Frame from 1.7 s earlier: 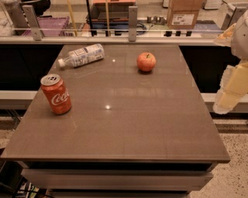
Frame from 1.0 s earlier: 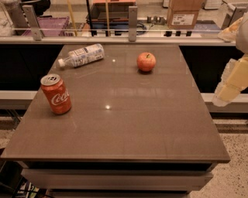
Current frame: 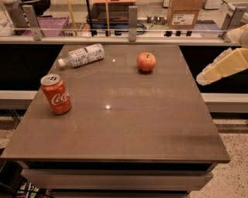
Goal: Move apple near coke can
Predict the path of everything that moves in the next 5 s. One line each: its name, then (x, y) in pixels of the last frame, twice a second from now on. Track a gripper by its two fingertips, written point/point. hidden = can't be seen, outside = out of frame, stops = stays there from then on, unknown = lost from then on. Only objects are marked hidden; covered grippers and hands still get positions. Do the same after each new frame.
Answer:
robot gripper: (200, 80)/(229, 34) (193, 78)/(222, 36) (182, 79)/(213, 42) (170, 82)/(202, 50) (162, 80)/(195, 52) (157, 76)/(189, 51) (152, 74)/(181, 50) (148, 72)/(173, 49) (146, 71)/(166, 48) (144, 69)/(159, 49) (143, 65)/(151, 53)

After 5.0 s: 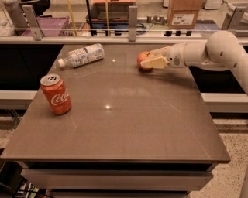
red apple: (146, 61) (146, 61) (145, 61) (144, 61) (143, 58) (140, 55) (134, 55) (126, 59) (116, 66) (109, 75) (102, 84)
robot gripper: (143, 65)/(151, 53) (142, 64)/(150, 52) (141, 64)/(149, 52) (140, 64)/(148, 52) (139, 61)/(146, 49) (136, 58)/(143, 46) (130, 58)/(138, 46) (121, 63)/(129, 50) (112, 71)/(120, 56) (104, 80)/(113, 65) (96, 90)/(107, 72)

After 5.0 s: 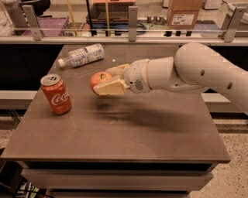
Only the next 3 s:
red apple: (102, 84) (97, 89) (93, 94) (91, 98) (88, 99) (87, 100) (86, 101)
robot gripper: (96, 90)/(107, 72) (91, 95)/(101, 77) (87, 100)/(98, 82) (85, 104)/(95, 86) (83, 106)/(92, 87) (82, 107)/(91, 88) (81, 109)/(90, 89)

